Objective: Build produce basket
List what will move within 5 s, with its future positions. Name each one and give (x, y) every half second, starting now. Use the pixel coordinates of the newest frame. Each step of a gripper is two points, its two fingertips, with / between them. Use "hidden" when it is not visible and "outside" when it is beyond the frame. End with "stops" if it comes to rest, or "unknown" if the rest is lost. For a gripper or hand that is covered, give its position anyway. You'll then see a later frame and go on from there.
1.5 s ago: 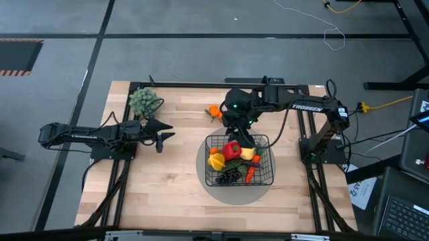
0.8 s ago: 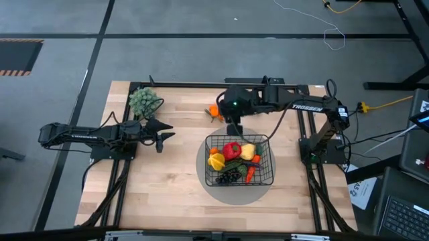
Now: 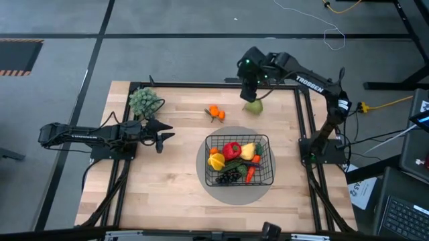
green pear: (253, 106) (254, 106) (254, 106) (255, 107) (256, 109) (257, 111) (258, 113) (259, 116) (259, 118) (260, 119) (261, 121)
robot's right gripper: (243, 88)/(245, 82) (243, 87)/(245, 82) (243, 101)/(245, 97) (243, 109)/(244, 104) (245, 113)/(246, 109) (246, 115)/(247, 111) (247, 114)/(248, 113) (248, 114)/(248, 113) (248, 116)/(249, 111) (252, 120)/(252, 115) (253, 117)/(253, 117)

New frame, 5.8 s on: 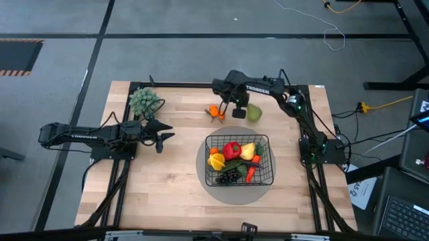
green pear: (253, 112) (235, 105) (230, 112) (235, 123) (240, 133) (245, 144) (251, 153) (255, 159) stops
robot's right gripper: (246, 105)/(246, 105) (234, 97)/(234, 97) (233, 103)/(233, 103) (240, 116)/(240, 116) (244, 125)/(244, 125) (244, 128)/(244, 121) (236, 110)/(237, 102) (209, 89)/(211, 83) (207, 115)/(208, 110) (201, 111)/(204, 107) (206, 115)/(208, 110)

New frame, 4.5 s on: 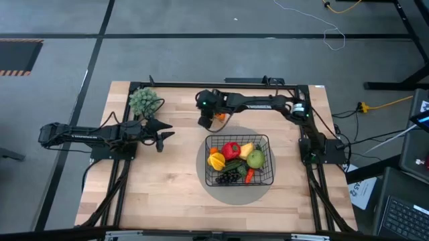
small orange fruit cluster with leaves: (217, 114) (219, 115) (225, 116) (219, 112) (233, 109) (245, 114) (256, 127) (262, 141) (267, 139) (267, 142) (266, 145)
robot's right gripper: (201, 111)/(204, 107) (206, 115)/(208, 110) (214, 111)/(215, 108) (210, 102)/(210, 102) (223, 101)/(223, 101) (230, 107)/(230, 107) (247, 116)/(247, 116) (254, 133)/(254, 133) (253, 137)/(253, 137) (253, 138)/(253, 138) (254, 142)/(254, 142)

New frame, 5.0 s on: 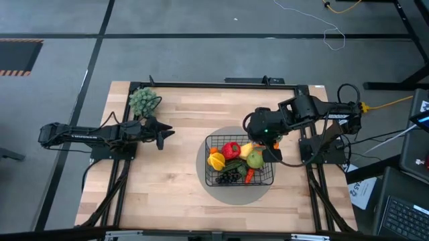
small orange fruit cluster with leaves: (266, 145) (264, 146) (264, 146) (264, 146) (264, 146) (243, 148) (247, 152) (245, 159) (238, 165) (238, 168) (237, 169)
robot's left gripper: (173, 128)/(175, 132) (176, 137)/(176, 143) (173, 130)/(173, 136) (172, 135)/(172, 142) stops
robot's right gripper: (254, 142)/(254, 142) (251, 143)/(251, 143) (252, 143)/(252, 143) (252, 143)/(252, 143) (252, 143)/(252, 143) (231, 142)/(231, 142) (236, 148)/(236, 148) (237, 159)/(237, 159) (231, 164)/(231, 164) stops

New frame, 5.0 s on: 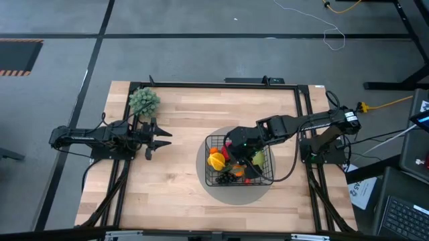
small orange fruit cluster with leaves: (237, 169) (230, 169) stops
robot's right gripper: (230, 164)/(230, 164) (230, 167)/(228, 163) (228, 162)/(226, 156) (230, 164)/(228, 158) (245, 164)/(244, 158) (260, 155)/(258, 150) (270, 151)/(269, 146) stops

